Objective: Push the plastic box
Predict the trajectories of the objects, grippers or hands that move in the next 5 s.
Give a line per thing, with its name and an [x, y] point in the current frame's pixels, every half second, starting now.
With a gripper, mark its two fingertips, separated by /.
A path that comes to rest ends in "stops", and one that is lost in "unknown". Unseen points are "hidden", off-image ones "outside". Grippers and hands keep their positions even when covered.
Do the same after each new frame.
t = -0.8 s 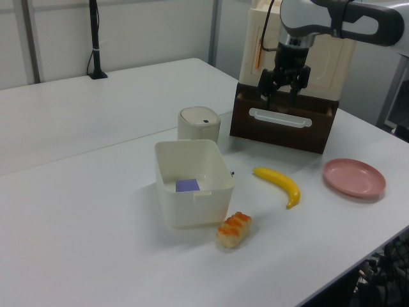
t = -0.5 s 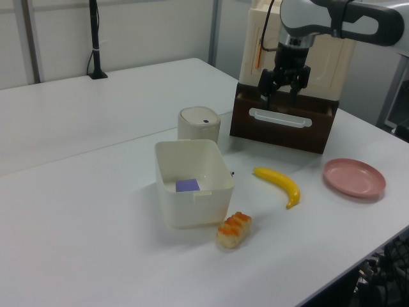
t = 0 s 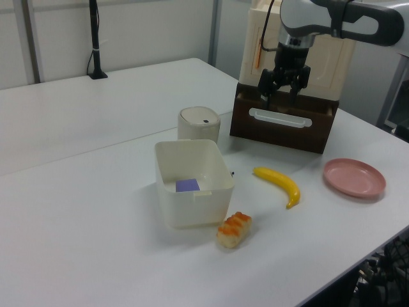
white plastic box: [194, 183] [194, 183] [194, 183] [194, 183] [194, 183] [194, 183] [192, 183] [181, 183] [170, 182] [161, 182] [147, 181]
purple block: [188, 189] [188, 189] [188, 189] [188, 189] [188, 189] [188, 189] [186, 189] [176, 189] [167, 189] [159, 189] [146, 188]
gripper: [290, 103]/[266, 108] [289, 103]/[266, 109] [287, 105]/[277, 116] [284, 118]/[287, 132] [265, 134]/[270, 152] [243, 150]/[250, 168] [228, 157]/[232, 176] [218, 156]/[219, 176] [211, 158]/[211, 178] [202, 159]/[201, 180] [189, 157]/[186, 179]

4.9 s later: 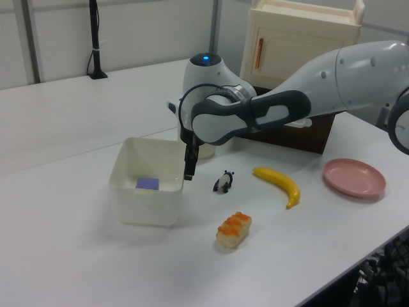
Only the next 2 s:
white plastic box: [148, 181] [141, 181] [137, 180] stops
purple block: [148, 188] [140, 188] [136, 187] stops
gripper: [191, 157]/[188, 178] [182, 156]/[177, 177] [207, 126]/[197, 146] [255, 108]/[234, 120] [290, 98]/[265, 103]

